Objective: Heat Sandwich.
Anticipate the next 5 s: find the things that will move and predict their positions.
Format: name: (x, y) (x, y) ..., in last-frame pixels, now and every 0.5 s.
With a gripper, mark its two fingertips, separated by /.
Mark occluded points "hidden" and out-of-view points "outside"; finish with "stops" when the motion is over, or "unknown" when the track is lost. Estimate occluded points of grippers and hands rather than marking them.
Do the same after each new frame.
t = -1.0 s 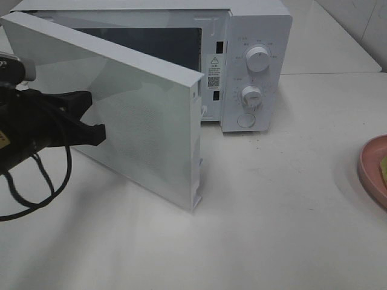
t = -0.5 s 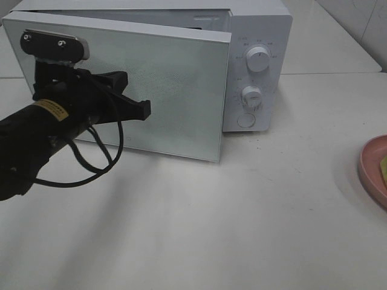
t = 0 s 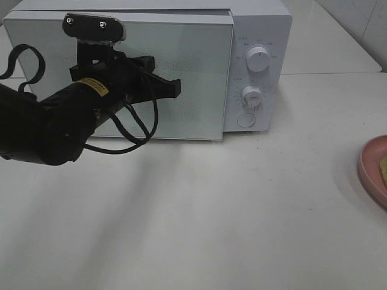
black gripper: (153, 63)/(180, 87) (170, 63)/(196, 87) (187, 62)/(212, 86) (187, 62)/(212, 86) (174, 81)/(195, 102) (180, 114)/(190, 134) (174, 129)/(183, 148) outside outside outside outside

